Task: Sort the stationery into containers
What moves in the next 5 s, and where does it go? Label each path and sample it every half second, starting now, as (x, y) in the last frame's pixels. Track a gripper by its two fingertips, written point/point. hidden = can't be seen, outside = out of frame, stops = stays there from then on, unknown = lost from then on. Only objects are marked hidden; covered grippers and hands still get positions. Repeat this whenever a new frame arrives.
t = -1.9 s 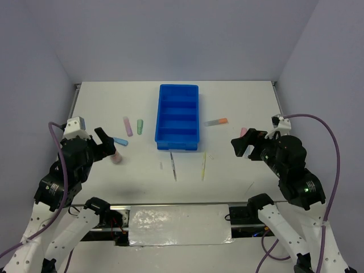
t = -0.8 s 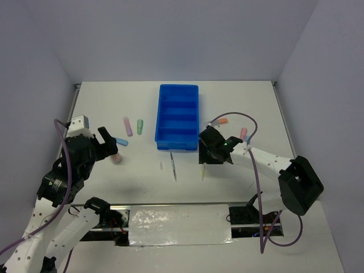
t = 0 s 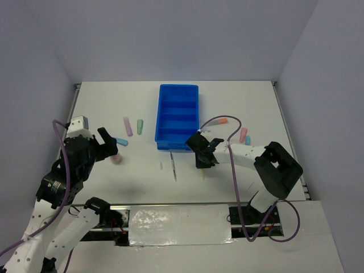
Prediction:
yellow pen: (204, 165) (206, 152) (217, 148) (218, 152) (218, 153) (218, 154) (217, 155) (203, 157) (188, 165) (178, 170) (173, 165)
clear pen cap: (161, 165) (161, 165) (161, 165) hidden hidden hidden hidden hidden (163, 131) (165, 134) (167, 136)
robot's left gripper: (94, 144)/(115, 139) (103, 142)/(122, 137) (143, 156)/(162, 154) (152, 162)/(163, 161) (155, 163)/(164, 162) (158, 165)/(162, 164) (157, 167)/(158, 167) (157, 148)/(158, 148) (159, 130)/(160, 130) (167, 132)/(168, 132) (167, 133)/(167, 133)
robot's right gripper: (202, 166)/(202, 166) (205, 154)/(205, 154) (218, 149)/(218, 149) (218, 153)/(219, 153) (218, 154)/(219, 154) (218, 155)/(219, 155) (217, 157)/(217, 157) (203, 159)/(204, 159) (191, 167)/(191, 167) (176, 174)/(176, 174) (173, 168)/(173, 167)

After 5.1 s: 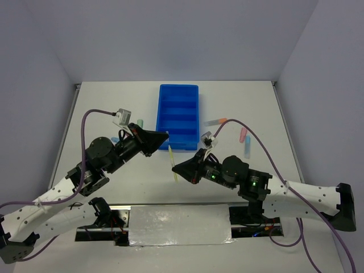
yellow pen: (173, 163) (172, 163) (171, 162) (170, 162) (170, 161) (169, 159) (167, 157) (168, 153) (166, 152) stops
clear pen cap: (167, 136) (167, 137) (166, 138) (166, 137) (165, 137) (164, 136) (163, 135) (162, 134) (161, 135) stops
robot's left gripper: (167, 134)/(168, 134) (166, 134)/(167, 135) (166, 135)/(167, 135) (166, 135)/(166, 135) (165, 134)/(165, 135) (163, 134)/(164, 135) (163, 133)/(164, 134) (163, 132)/(164, 133) (163, 132)/(164, 133) (159, 134)/(163, 139) (168, 144)/(169, 144)
robot's right gripper: (173, 167)/(173, 167) (171, 166)/(171, 165) (170, 164)/(171, 164) (170, 163)/(170, 163) (169, 163)/(170, 163) (169, 162)/(170, 162) (166, 158)/(167, 157) (167, 153)/(167, 152) (166, 154)/(166, 153) stops

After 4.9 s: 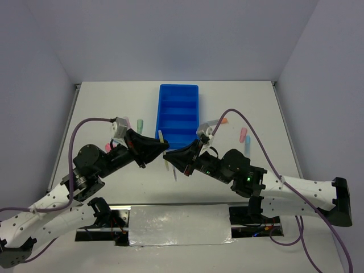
yellow pen: (164, 151) (167, 160) (167, 161) (167, 161) (169, 159) (171, 156) (172, 151) (173, 139) (175, 130) (177, 132) (178, 132)
clear pen cap: (160, 135) (165, 145) (165, 147) (165, 147) (166, 145) (167, 142) (166, 138) (165, 128) (165, 123) (166, 127) (166, 127)
robot's left gripper: (168, 142)/(168, 143) (172, 153)/(172, 154) (170, 140)/(175, 159) (164, 132)/(170, 143) (172, 139)/(173, 141) (173, 139)/(174, 140) (173, 136)/(173, 137) (156, 131)/(168, 138) (95, 127)/(112, 125) (110, 145)/(130, 147) (107, 146)/(127, 149)
robot's right gripper: (164, 155)/(164, 154) (159, 164)/(160, 160) (159, 164)/(160, 163) (160, 164)/(160, 163) (161, 162)/(162, 160) (166, 159)/(167, 157) (166, 152)/(166, 151) (164, 152)/(164, 150) (174, 131)/(175, 130) (174, 131)/(174, 130) (178, 133)/(179, 129)

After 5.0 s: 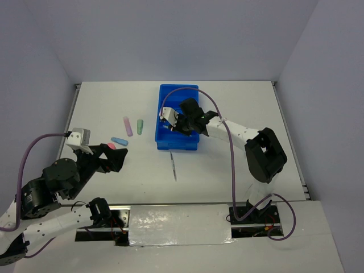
blue-grey pen: (173, 166) (173, 166) (173, 166) (173, 166) (171, 171) (170, 175) (155, 164) (145, 161) (150, 163) (175, 167) (187, 165)
clear pen cap: (166, 127) (167, 135) stops
clear pen cap: (211, 156) (211, 156) (211, 156) (211, 156) (211, 156) (211, 156) (211, 156) (211, 156) hidden (205, 137) (203, 138)
robot's left gripper: (107, 146)/(127, 149) (110, 145)/(130, 147) (150, 162)/(170, 161) (164, 168)/(181, 166) (170, 166)/(175, 165) (169, 178)/(170, 178) (154, 161)/(156, 161) (144, 160)/(145, 160) (147, 160)/(149, 160) (177, 166)/(178, 166) (189, 165)/(190, 166)
robot's right gripper: (178, 133)/(179, 129) (177, 128)/(182, 117) (204, 124)/(218, 121) (212, 136)/(224, 136) (210, 138)/(222, 137) (208, 142)/(217, 141) (207, 152)/(212, 150) (207, 155)/(211, 154) (209, 155)/(209, 155) (206, 134)/(206, 134) (205, 133)/(205, 133)

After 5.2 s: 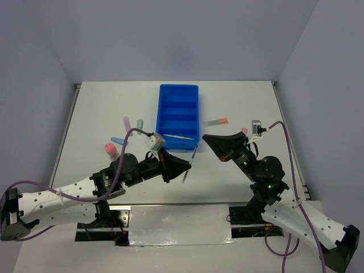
clear pen cap: (202, 138) (199, 140) (196, 142) (192, 144) (187, 147) (188, 148) (188, 149) (187, 148) (186, 150) (187, 150) hidden
robot's right gripper: (203, 134)/(203, 134) (201, 136)/(201, 136) (198, 137)/(198, 137) (193, 140)/(193, 140) (188, 144)/(188, 144) (185, 152)/(186, 149) (184, 156)/(185, 151) (183, 154)/(183, 153) (183, 156)/(183, 155) (183, 163)/(186, 154) (182, 153)/(186, 144)

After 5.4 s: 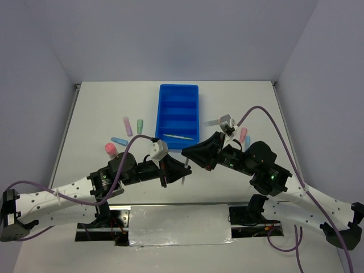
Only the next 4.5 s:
blue-grey pen: (186, 167) (183, 170) (179, 171) (173, 169) (175, 164) (179, 143) (180, 125) (177, 125) (175, 128) (174, 131)
clear pen cap: hidden hidden hidden hidden (181, 151) (182, 131) (187, 113) hidden hidden hidden
robot's left gripper: (191, 169)/(191, 170) (187, 172)/(188, 173) (183, 173)/(183, 174) (176, 172)/(177, 173) (177, 166)/(178, 168) (184, 141)/(185, 142) (187, 117)/(188, 118) (187, 123)/(187, 125) (181, 129)/(181, 131) (179, 131)/(179, 134)
robot's right gripper: (182, 150)/(183, 149) (181, 154)/(181, 154) (178, 156)/(178, 156) (173, 155)/(173, 155) (172, 152)/(173, 150) (194, 142)/(207, 136) (211, 144)/(225, 139) (213, 150)/(226, 144) stops

